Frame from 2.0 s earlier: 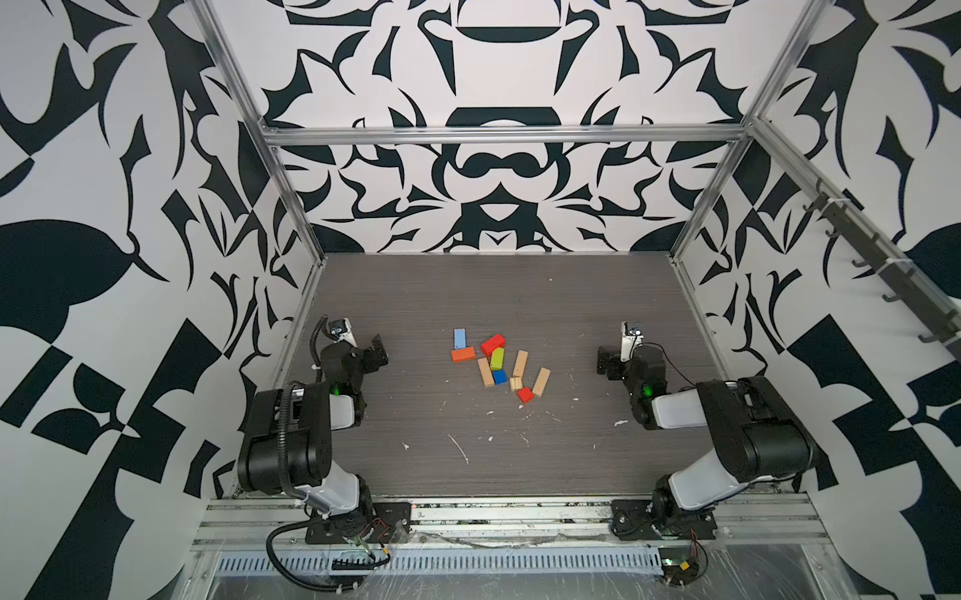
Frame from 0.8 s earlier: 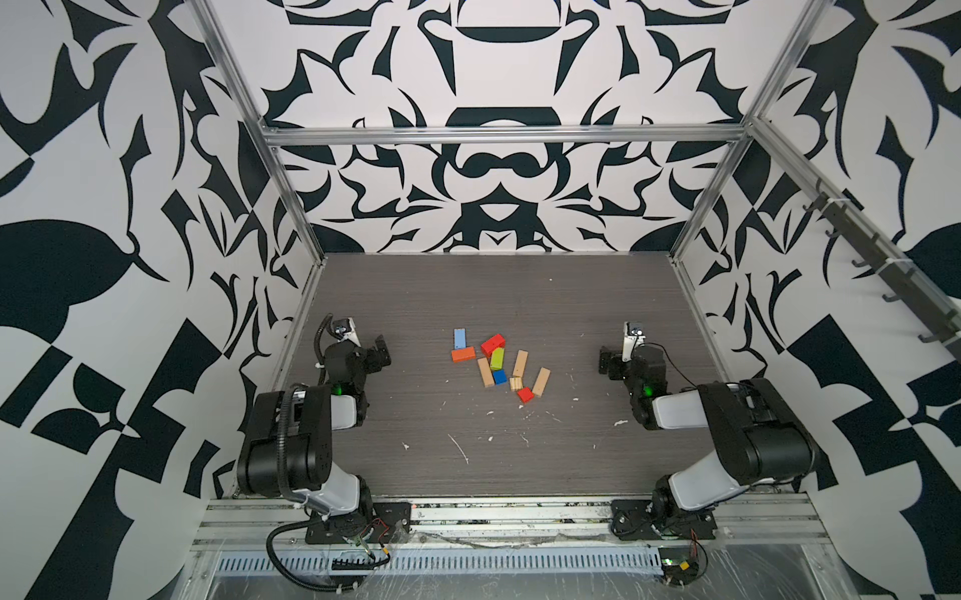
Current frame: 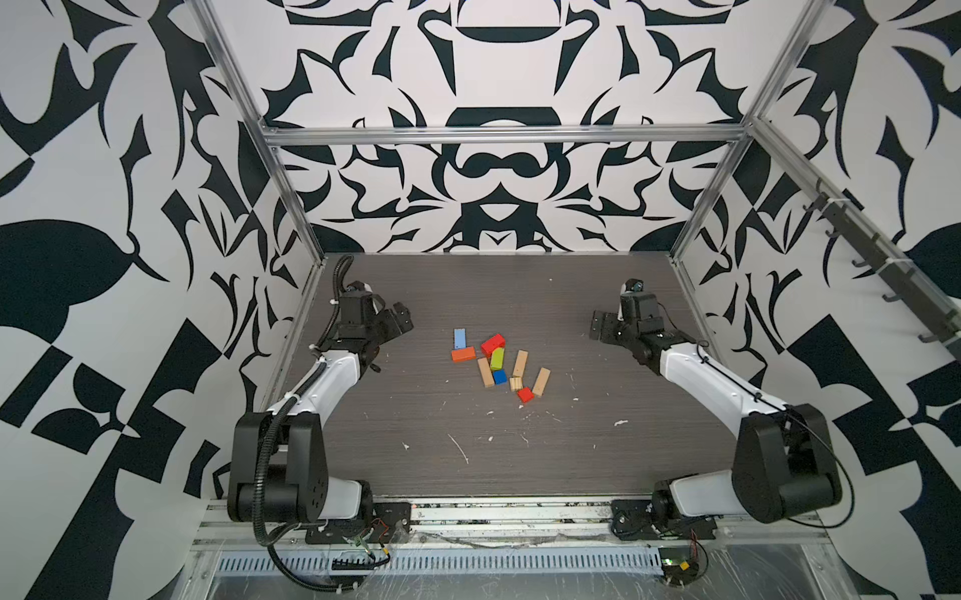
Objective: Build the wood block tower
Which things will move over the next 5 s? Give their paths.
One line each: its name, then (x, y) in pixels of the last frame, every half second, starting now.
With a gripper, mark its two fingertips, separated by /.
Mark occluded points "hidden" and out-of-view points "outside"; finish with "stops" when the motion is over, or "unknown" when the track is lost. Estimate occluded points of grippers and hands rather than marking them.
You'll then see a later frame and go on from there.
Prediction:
robot's left gripper: (377, 327)/(409, 312) (425, 342)/(453, 332) (454, 334)/(482, 331) (452, 319)/(482, 316) (450, 317)/(480, 314) (443, 316)/(476, 315) stops
robot's right gripper: (593, 321)/(630, 328) (553, 347)/(588, 351) (540, 364)/(576, 364) (552, 391)/(589, 391) (547, 401)/(583, 399) (536, 383)/(572, 382) (529, 382)/(564, 377) (526, 389)/(557, 374) (525, 383)/(553, 369) (524, 377)/(551, 365) (524, 372)/(548, 361)

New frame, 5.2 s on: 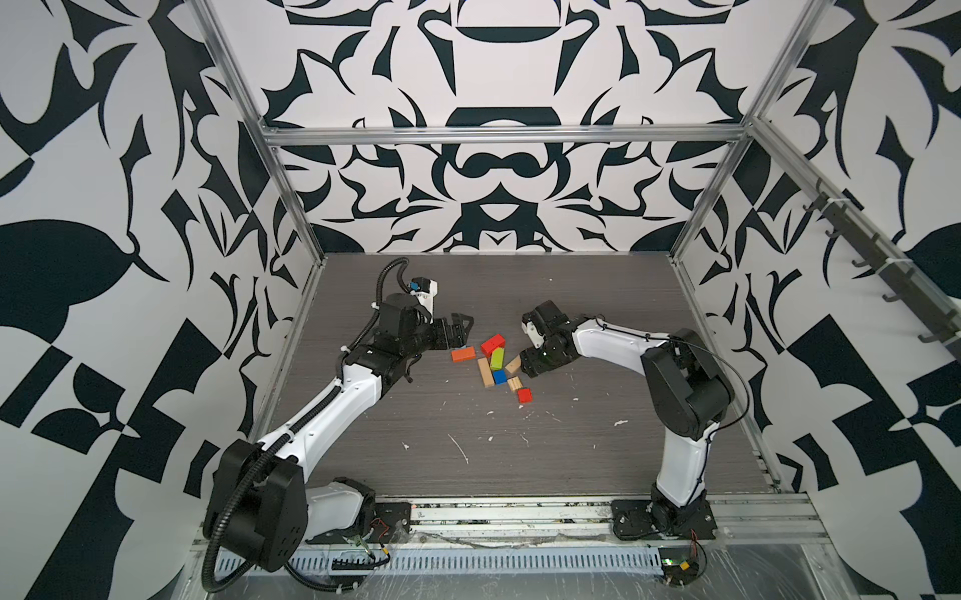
robot's left gripper: (439, 322)/(472, 320) (441, 329)/(473, 324) (441, 335)/(473, 328) (443, 340)/(474, 333) (449, 342)/(477, 334) (469, 358)/(490, 355) (475, 370)/(496, 368) (474, 368)/(493, 366) (472, 371)/(491, 371) (469, 374)/(488, 375) (464, 381)/(491, 385)
robot's right gripper: (526, 370)/(549, 361) (532, 358)/(556, 356) (536, 347)/(562, 348) (531, 347)/(564, 347) (530, 337)/(562, 333) (534, 346)/(567, 342) stops

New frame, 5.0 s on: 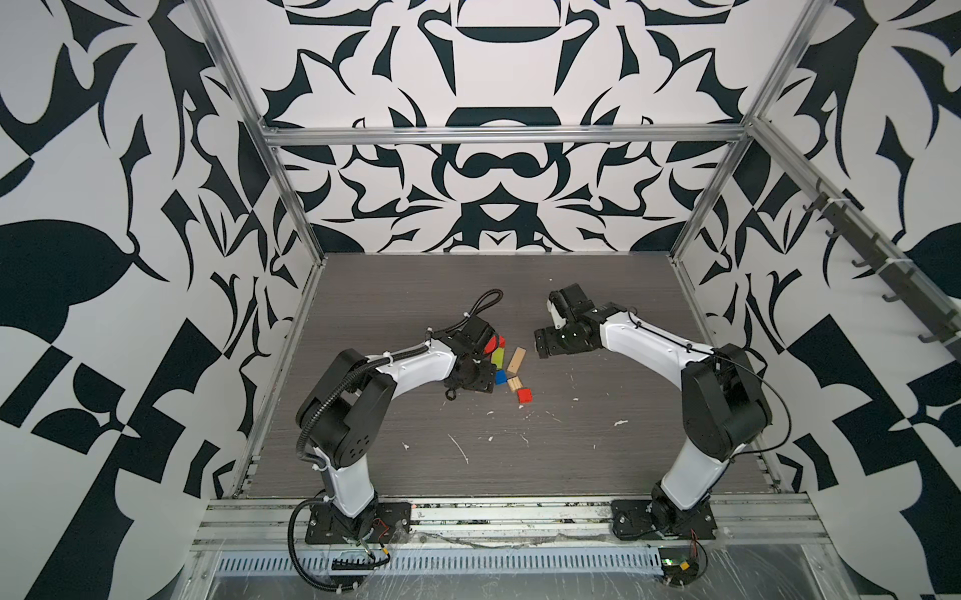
robot's left gripper: (464, 381)/(491, 385) (456, 383)/(482, 389) (437, 379)/(463, 380) (451, 374)/(477, 374) (456, 370)/(483, 374) (451, 366)/(486, 374) (454, 362)/(487, 374) (458, 362)/(488, 375) (459, 362)/(486, 373) (468, 357)/(496, 362) (521, 348)/(550, 348)
robot's right gripper: (537, 349)/(569, 344) (537, 349)/(569, 344) (537, 349)/(569, 345) (537, 352)/(572, 349) (539, 347)/(574, 344) (539, 347)/(574, 344) (539, 349)/(575, 346) (539, 349)/(574, 346) (540, 349)/(575, 346) (543, 349)/(578, 348) (578, 346)/(615, 356)

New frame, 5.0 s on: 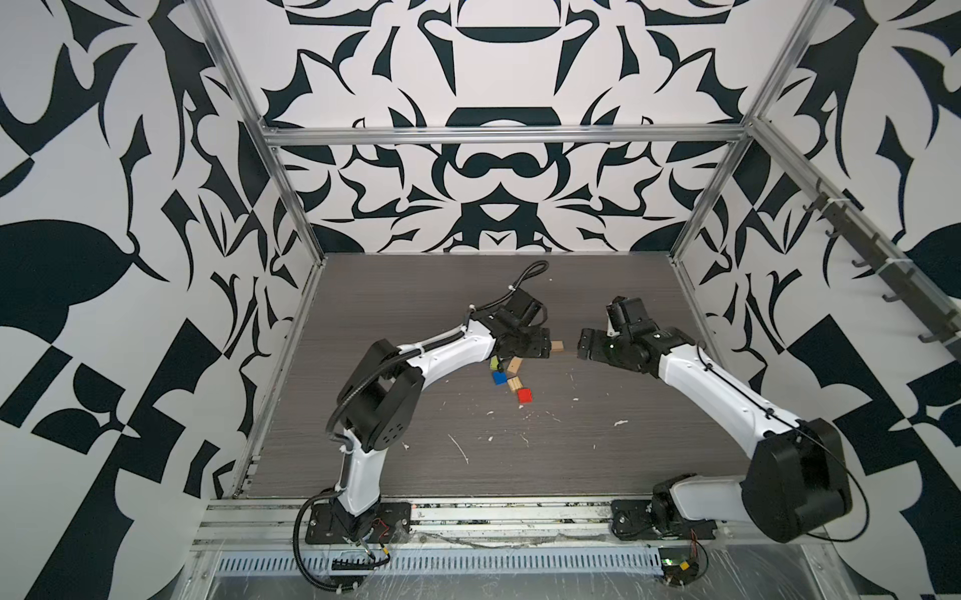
robot's left gripper: (521, 348)/(550, 348) (542, 362)/(571, 361) (539, 364)/(567, 363) (536, 364)/(573, 362) (519, 339)/(555, 334) (482, 349)/(518, 344) (476, 350)/(512, 345) (472, 349)/(508, 344) (472, 349)/(508, 344) (465, 355)/(500, 348) (464, 353)/(499, 345)
robot's right gripper: (578, 346)/(615, 356) (594, 351)/(631, 365) (588, 356)/(623, 370) (587, 359)/(622, 372) (567, 373)/(602, 385) (543, 370)/(579, 380) (536, 364)/(568, 373) (533, 361)/(565, 368) (536, 368)/(567, 371) (538, 366)/(564, 367) (539, 359)/(565, 359)

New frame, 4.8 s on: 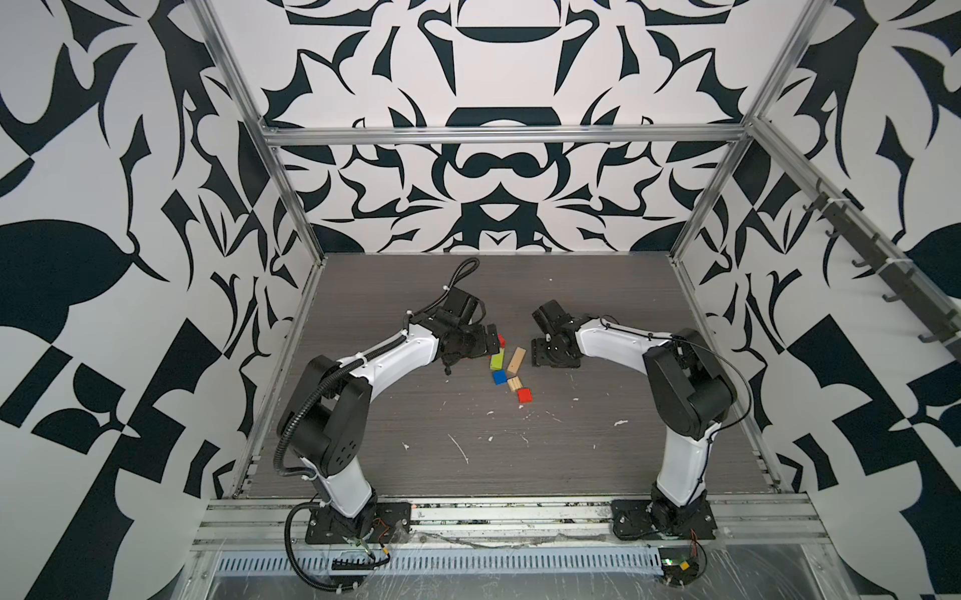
robot's right gripper: (538, 360)/(563, 360) (538, 358)/(564, 357) (536, 357)/(565, 356) (533, 360)/(568, 357) (528, 349)/(560, 339) (523, 358)/(550, 344) (509, 363)/(532, 343) (506, 363)/(528, 342) stops

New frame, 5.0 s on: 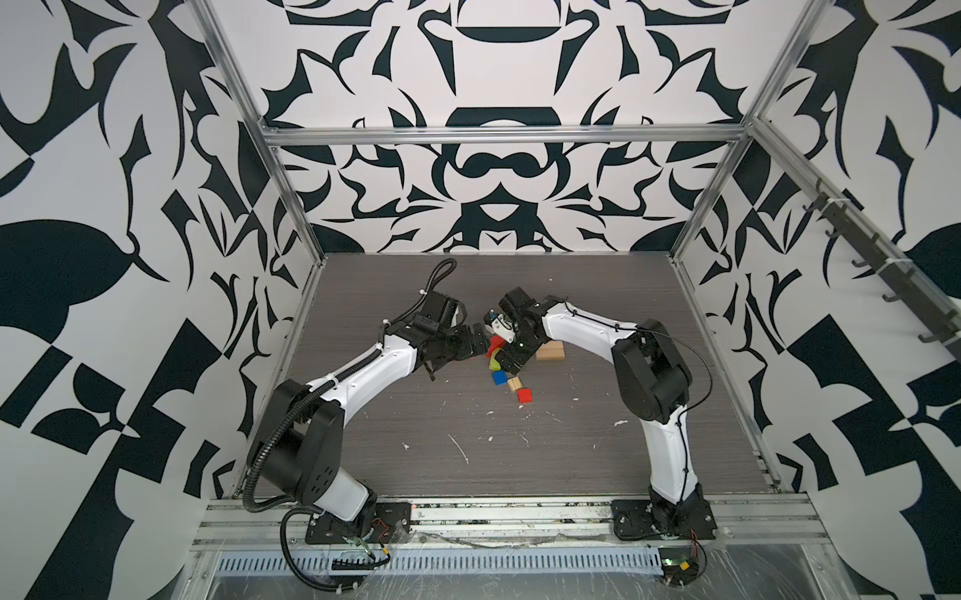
robot's right gripper: (503, 370)/(523, 347) (506, 375)/(526, 351) (509, 374)/(528, 348) (507, 373)/(525, 347) (505, 371)/(520, 350) (506, 368)/(521, 349) (509, 349)/(531, 335) (542, 379)/(569, 372) (544, 389)/(570, 385) (533, 398)/(566, 387) (536, 402)/(565, 389)

